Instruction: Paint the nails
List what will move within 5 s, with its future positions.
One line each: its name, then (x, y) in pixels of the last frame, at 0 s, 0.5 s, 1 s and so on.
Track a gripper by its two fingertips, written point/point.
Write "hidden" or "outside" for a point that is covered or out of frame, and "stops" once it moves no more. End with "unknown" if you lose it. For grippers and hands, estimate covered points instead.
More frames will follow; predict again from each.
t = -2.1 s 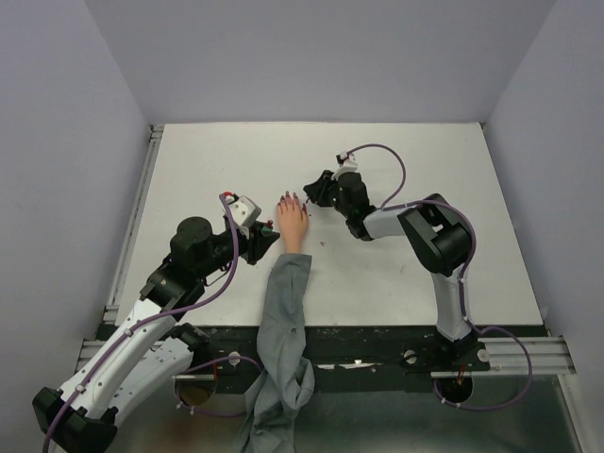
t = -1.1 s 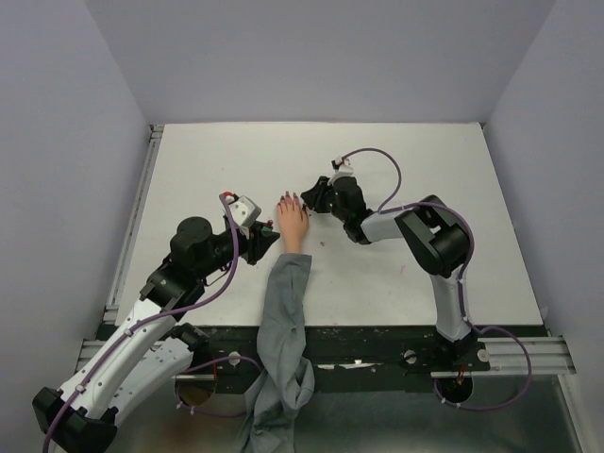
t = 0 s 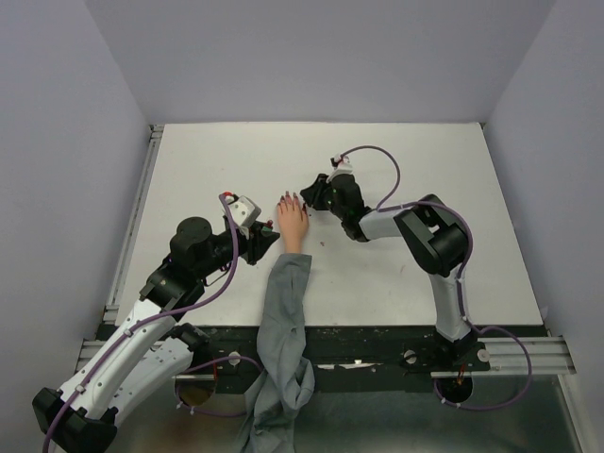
nail polish bottle: (267, 229) (267, 229) (267, 229) (267, 229) (266, 229) (265, 228) (268, 228) (281, 243) (289, 251) stops
white polish cap with brush: (306, 199) (305, 199) (304, 199) (304, 199) (306, 192) (314, 170) (327, 181) (316, 217) (311, 228) (305, 233) (302, 236)
robot's left gripper: (274, 227)/(280, 233) (273, 227)/(280, 233) (273, 227)/(280, 233) (273, 227)/(280, 233) (273, 227)/(280, 233) (272, 226)/(278, 232) (274, 227)/(281, 233) (291, 244)/(296, 251) (302, 256)/(303, 264) stops
robot's right gripper: (303, 192)/(308, 193) (302, 193)/(307, 193) (301, 193)/(307, 193) (300, 193)/(306, 193) (303, 188)/(308, 189) (312, 162)/(318, 162) (324, 172)/(329, 171) (311, 209)/(315, 206) (304, 220)/(306, 216) (298, 226)/(300, 221) (295, 228)/(297, 224)

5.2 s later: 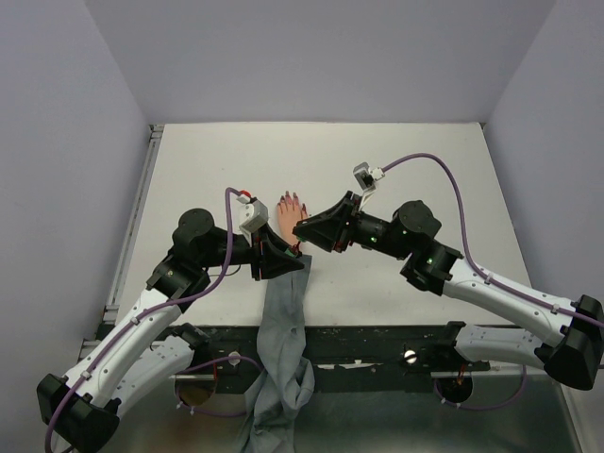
nail polish bottle: (291, 253) (291, 253) (291, 253) (287, 254) (281, 252) (272, 245) (265, 238) (277, 249) (293, 265) (291, 269) (290, 273)
white polish cap with brush: (300, 238) (298, 240) (295, 243) (291, 245) (285, 243) (277, 236) (271, 229) (284, 239) (300, 256) (300, 260) (300, 263)
robot's left gripper: (303, 256)/(304, 264) (303, 256)/(304, 264) (303, 256)/(304, 264) (299, 255)/(301, 263) (289, 252)/(292, 259) (270, 246)/(276, 252) (274, 238)/(280, 245) (288, 248)/(292, 256) (304, 273)/(302, 282) (303, 280)/(300, 289) (303, 284)/(300, 293)
robot's right gripper: (294, 228)/(297, 224) (293, 231)/(296, 226) (289, 233)/(292, 229) (284, 242)/(286, 237) (269, 235)/(274, 232) (260, 232)/(266, 232) (261, 235)/(279, 234) (298, 233)/(320, 219) (302, 282)/(315, 253) (295, 287)/(305, 257) (288, 281)/(296, 255)

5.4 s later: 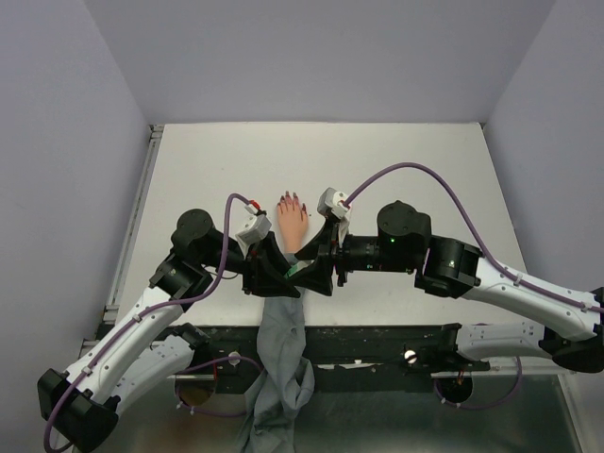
nail polish bottle: (289, 276) (289, 276) (289, 275) (288, 271) (286, 266) hidden hidden (271, 252) (285, 269) stops
white polish cap with brush: (300, 266) (299, 267) (299, 265) (296, 262) (293, 258) hidden hidden (277, 242) (290, 261) stops
robot's left gripper: (303, 285)/(300, 294) (303, 284)/(300, 293) (304, 283)/(301, 292) (302, 277)/(301, 287) (287, 261)/(291, 270) (265, 254)/(271, 261) (272, 245)/(278, 252) (282, 244)/(287, 252) (302, 273)/(302, 283) stops
robot's right gripper: (289, 278)/(295, 255) (290, 277)/(295, 261) (291, 275)/(294, 264) (290, 271)/(293, 263) (275, 259)/(281, 254) (259, 251)/(265, 250) (263, 244)/(280, 242) (289, 237)/(307, 230) (288, 260)/(297, 245) (289, 266)/(294, 255) (289, 264)/(292, 256)

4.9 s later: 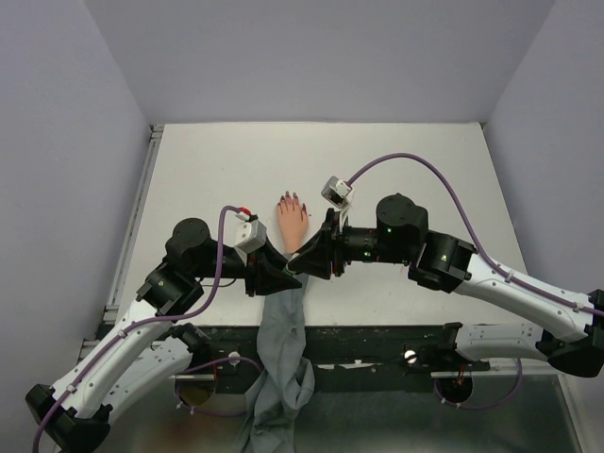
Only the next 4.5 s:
white polish cap with brush: (293, 262) (293, 262) (287, 254) hidden hidden hidden (267, 229) (282, 246) (284, 255) (284, 256)
robot's left gripper: (302, 273)/(302, 283) (301, 273)/(301, 283) (296, 262)/(298, 272) (274, 251)/(280, 258) (250, 249)/(258, 255) (250, 248)/(258, 254) (268, 233)/(275, 238) (296, 258)/(296, 267) (296, 268)/(294, 278) (295, 269)/(293, 279)
robot's right gripper: (289, 265)/(293, 256) (289, 263)/(292, 256) (284, 256)/(287, 249) (266, 243)/(273, 240) (251, 238)/(257, 240) (251, 236)/(258, 239) (281, 230)/(296, 234) (299, 242)/(304, 228) (280, 265)/(279, 250) (280, 264)/(279, 253)

